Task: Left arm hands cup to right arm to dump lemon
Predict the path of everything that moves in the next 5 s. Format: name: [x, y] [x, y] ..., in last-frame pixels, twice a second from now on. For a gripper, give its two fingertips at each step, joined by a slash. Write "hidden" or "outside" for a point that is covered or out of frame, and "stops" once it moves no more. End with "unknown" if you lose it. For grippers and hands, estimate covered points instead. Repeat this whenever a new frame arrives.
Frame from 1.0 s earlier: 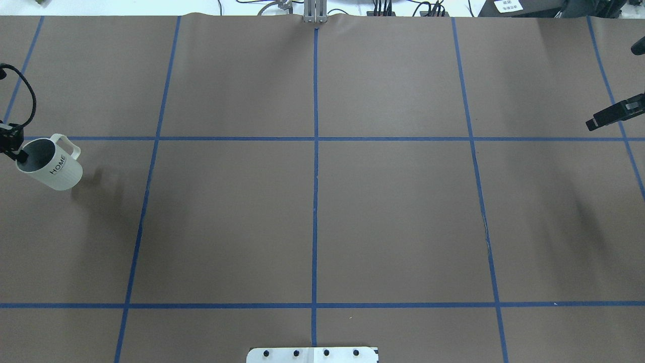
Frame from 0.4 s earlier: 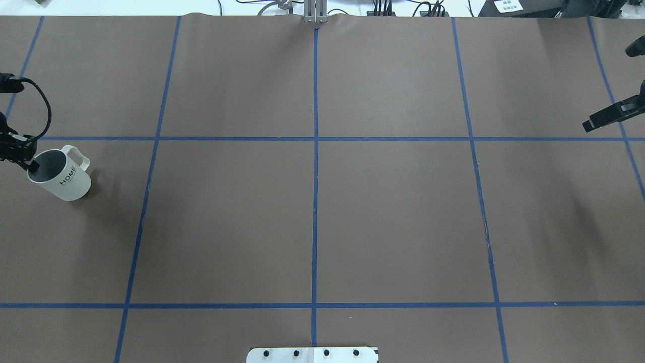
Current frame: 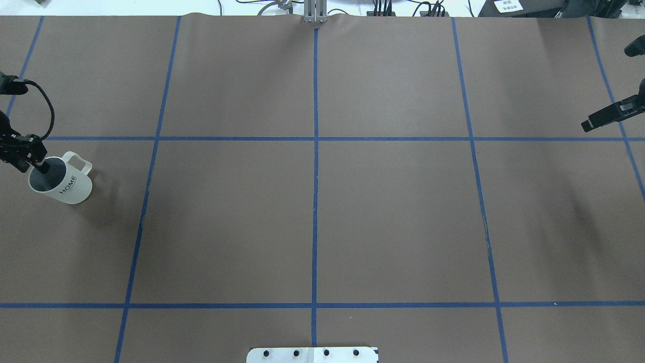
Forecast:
robot's left gripper: [32, 170]/[46, 171] outside/[24, 136] outside outside outside outside outside outside outside outside outside
robot's right gripper: [587, 127]/[621, 116] [598, 108]/[635, 99] [639, 95]/outside outside outside outside outside outside outside outside outside

